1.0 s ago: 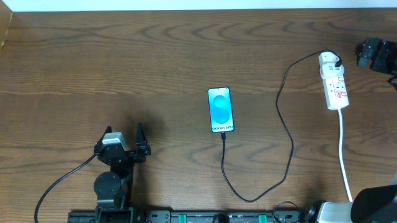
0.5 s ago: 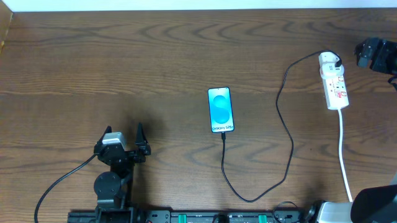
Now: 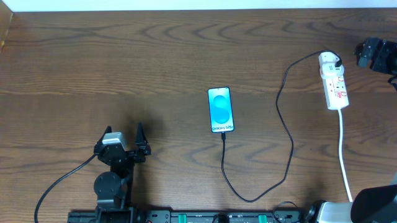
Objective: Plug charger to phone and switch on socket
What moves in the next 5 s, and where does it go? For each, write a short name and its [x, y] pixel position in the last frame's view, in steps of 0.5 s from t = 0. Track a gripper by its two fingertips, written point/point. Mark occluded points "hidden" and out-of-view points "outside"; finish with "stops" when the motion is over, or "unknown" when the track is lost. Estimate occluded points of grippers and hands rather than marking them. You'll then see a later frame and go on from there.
robot's right gripper: [358, 47]/[394, 55] [358, 47]/[394, 55] [367, 42]/outside [323, 60]/[361, 58] [306, 106]/[340, 105] [308, 117]/[344, 116] [309, 123]/[344, 125] [303, 123]/[339, 124] stops

